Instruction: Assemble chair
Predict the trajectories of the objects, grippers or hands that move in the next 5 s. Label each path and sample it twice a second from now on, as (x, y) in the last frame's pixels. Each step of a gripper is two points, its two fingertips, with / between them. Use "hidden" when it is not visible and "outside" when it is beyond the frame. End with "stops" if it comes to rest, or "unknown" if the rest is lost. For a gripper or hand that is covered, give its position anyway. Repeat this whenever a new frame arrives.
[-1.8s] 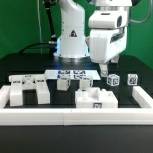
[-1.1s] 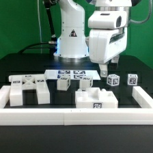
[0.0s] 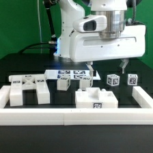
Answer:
white chair seat: (96, 99) (96, 99) (96, 99) (96, 99) (95, 99) (95, 100) (101, 100) (113, 100) (120, 101) (119, 102) (118, 102)
gripper: (95, 76)/(118, 74) (94, 85)/(118, 83) (97, 94)/(122, 92) (97, 98)/(121, 96) (105, 100)/(113, 99) (109, 99)/(110, 99) (112, 99)/(113, 99) (129, 100)/(130, 99) (134, 101)/(136, 101) (127, 101)/(135, 101) (111, 93)/(135, 91)

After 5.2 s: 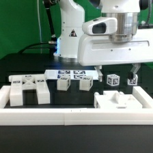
gripper: (105, 82)/(129, 80) (100, 80)/(123, 78) (90, 74)/(112, 73) (89, 74)/(111, 74) (81, 73)/(103, 75) (72, 74)/(94, 75) (70, 73)/(92, 74) (69, 72)/(90, 74) (71, 72)/(92, 73) (72, 73)/(93, 75) (74, 77)/(95, 79)

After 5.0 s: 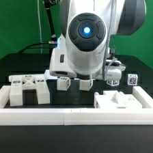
white chair leg: (86, 83) (86, 83) (86, 83) (84, 83) (85, 81) (86, 76) (89, 70) (93, 63) (95, 66) (101, 69) (114, 71)
gripper: (74, 77)/(95, 79) (75, 82)/(95, 83) (73, 83)/(94, 84) (79, 83)/(88, 84) (80, 81)/(89, 82) (82, 68)/(92, 68) (83, 69)/(93, 69) (87, 65)/(97, 65) (90, 64)/(101, 64) (91, 66)/(103, 66) (106, 69)/(117, 69)

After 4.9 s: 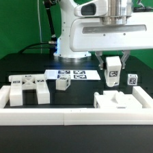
white chair leg: (113, 71) (117, 72) (127, 72) (133, 73) (132, 74) (132, 78) (133, 81) (134, 85) (135, 88) (135, 89) (135, 90)
gripper: (106, 69)/(118, 68) (109, 70)/(121, 70) (120, 70)/(132, 69) (126, 70)/(138, 69) (125, 70)/(137, 70) (126, 73)/(138, 73) (126, 78)/(139, 77) (127, 82)/(140, 81) (128, 85)/(140, 84) (128, 86)/(140, 85) (128, 86)/(140, 86)

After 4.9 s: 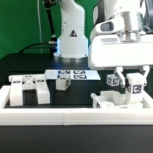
white chair seat: (117, 103) (117, 103) (117, 103) (117, 103) (117, 103) (117, 103) (117, 103) (116, 103) (119, 103) (121, 103) (123, 103)
white chair leg: (135, 90) (135, 90) (135, 90) (135, 90) (135, 90) (134, 90) (134, 90) (134, 90) (135, 90) (137, 90) (140, 90)
gripper: (128, 86)/(140, 86) (122, 87)/(145, 86) (119, 81)/(146, 80) (121, 75)/(147, 74) (120, 79)/(146, 77) (120, 81)/(146, 79) (126, 81)/(142, 80) (128, 81)/(140, 80) (130, 80)/(142, 82) (133, 80)/(144, 82) (137, 80)/(145, 82)

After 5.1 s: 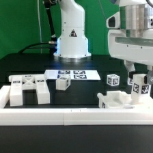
gripper: (136, 80)/(145, 82) (131, 79)/outside (129, 81)/outside (128, 82)/(152, 80) (135, 82)/(146, 80) (136, 81)/(149, 81) (138, 81)/(149, 82) (140, 81)/(149, 83) (132, 80)/outside (127, 82)/outside (130, 83)/outside

